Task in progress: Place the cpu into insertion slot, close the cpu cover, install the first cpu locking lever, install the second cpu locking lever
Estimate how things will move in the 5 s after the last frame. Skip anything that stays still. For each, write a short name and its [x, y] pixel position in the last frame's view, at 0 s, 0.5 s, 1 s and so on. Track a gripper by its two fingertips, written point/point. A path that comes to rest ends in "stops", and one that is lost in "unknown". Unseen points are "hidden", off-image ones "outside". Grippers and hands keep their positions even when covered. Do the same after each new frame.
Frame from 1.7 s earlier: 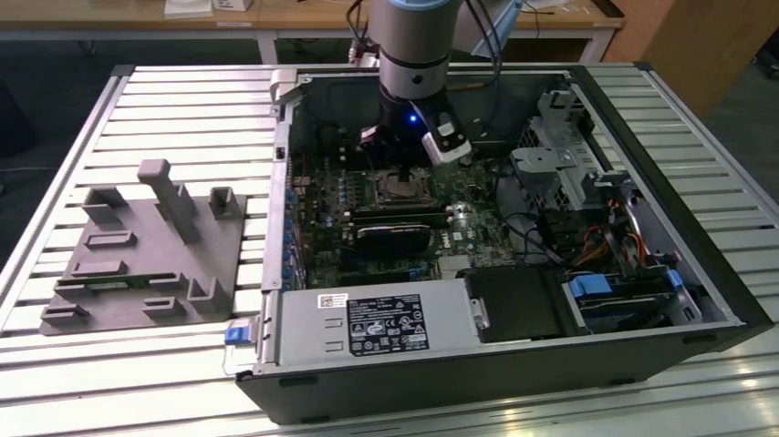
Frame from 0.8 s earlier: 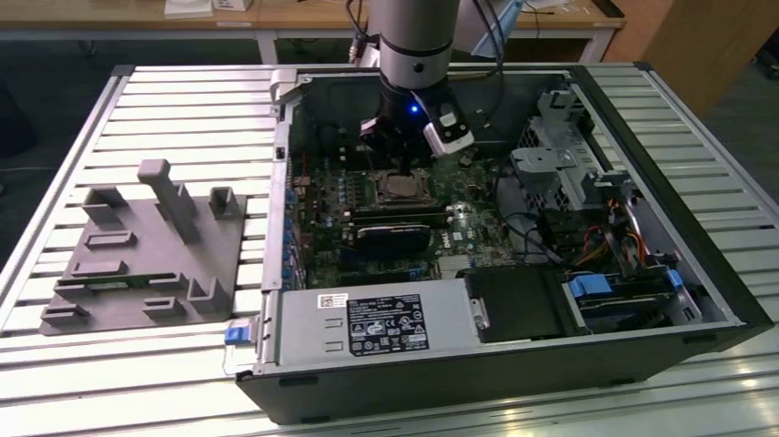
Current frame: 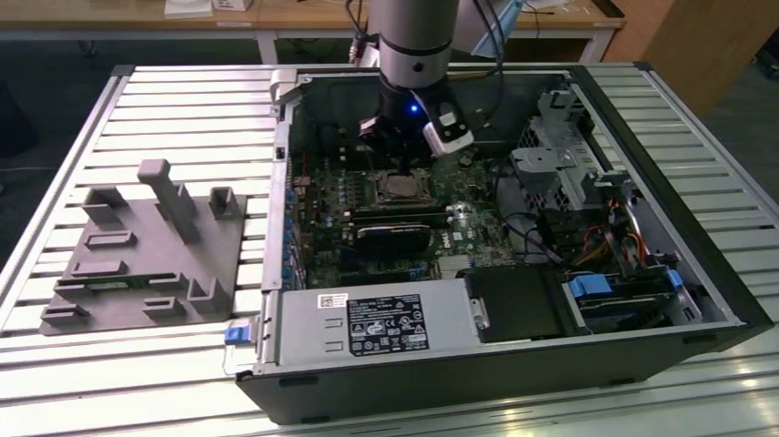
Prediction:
gripper: [405, 177]/[405, 177] [403, 177]/[402, 177] [400, 177]/[399, 177] [396, 178]/[395, 178] [391, 178]/[391, 178] [387, 178]/[387, 178] [383, 178]/[383, 179] [380, 179]/[379, 179] [377, 179]/[376, 179] [373, 179]/[372, 179] [368, 179]/[368, 179]

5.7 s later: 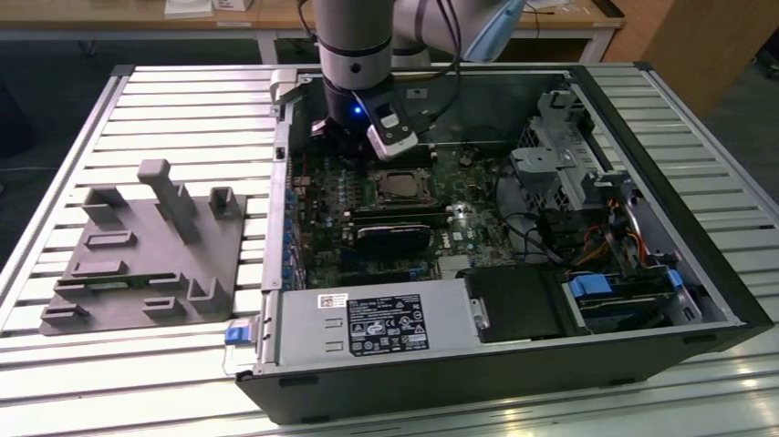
gripper: [365, 180]/[364, 180] [363, 180]/[362, 180] [362, 178]/[361, 178] [360, 176]/[360, 176] [360, 172]/[359, 172] [359, 168]/[359, 168] [359, 162]/[359, 162] stops

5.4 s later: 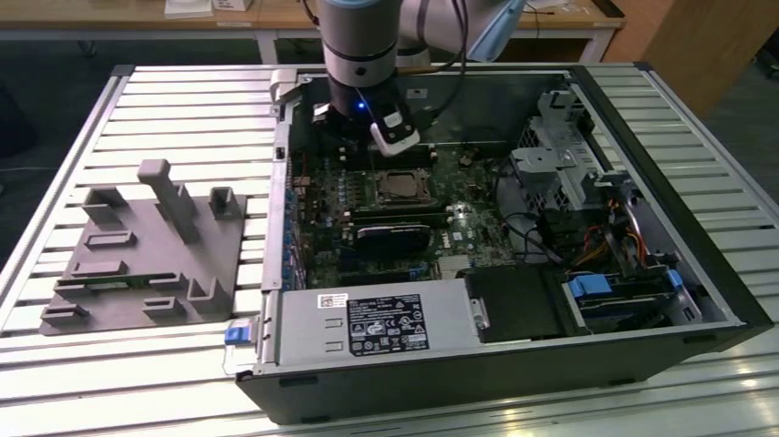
metal cpu locking lever: [372, 154] [377, 154] [389, 159] stops
gripper: [365, 156]/[364, 156] [370, 156]/[370, 156] [379, 156]/[378, 156] [385, 155]/[384, 155] [386, 156]/[386, 156] [389, 159]/[388, 159] [390, 160]/[389, 160] [390, 161]/[390, 161] stops

